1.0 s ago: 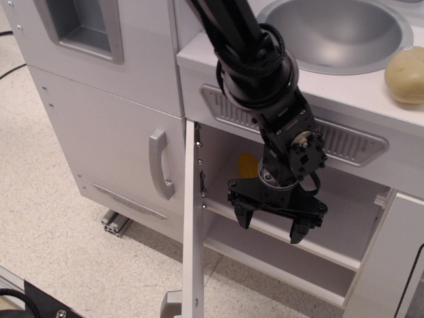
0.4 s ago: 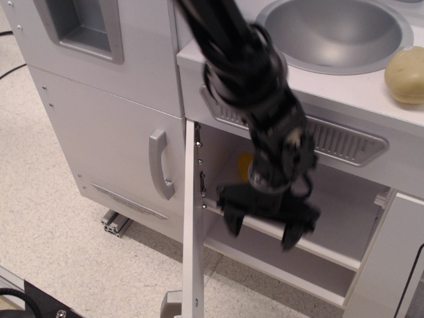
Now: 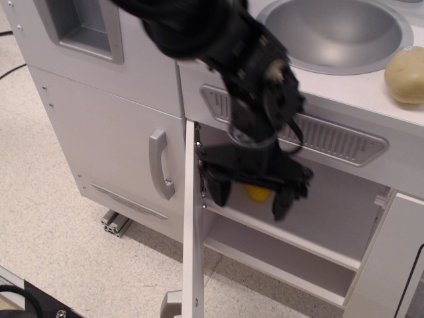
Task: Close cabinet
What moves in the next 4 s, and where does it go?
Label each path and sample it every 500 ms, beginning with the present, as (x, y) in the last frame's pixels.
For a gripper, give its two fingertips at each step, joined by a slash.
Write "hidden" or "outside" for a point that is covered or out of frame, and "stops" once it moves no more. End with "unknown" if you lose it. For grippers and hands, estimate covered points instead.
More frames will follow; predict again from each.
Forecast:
white cabinet door: (192, 255) (192, 255) (192, 255) (242, 239) (268, 221) (268, 221) (268, 221) (274, 212) (284, 196)
black robot gripper: (221, 206)/(278, 221) (190, 209)/(245, 219) (178, 221)/(232, 226) (234, 234)/(291, 236) (284, 218)/(345, 219) (261, 243)/(316, 250) (238, 268)/(288, 280) (243, 267)/(291, 278) (268, 249)/(315, 253)

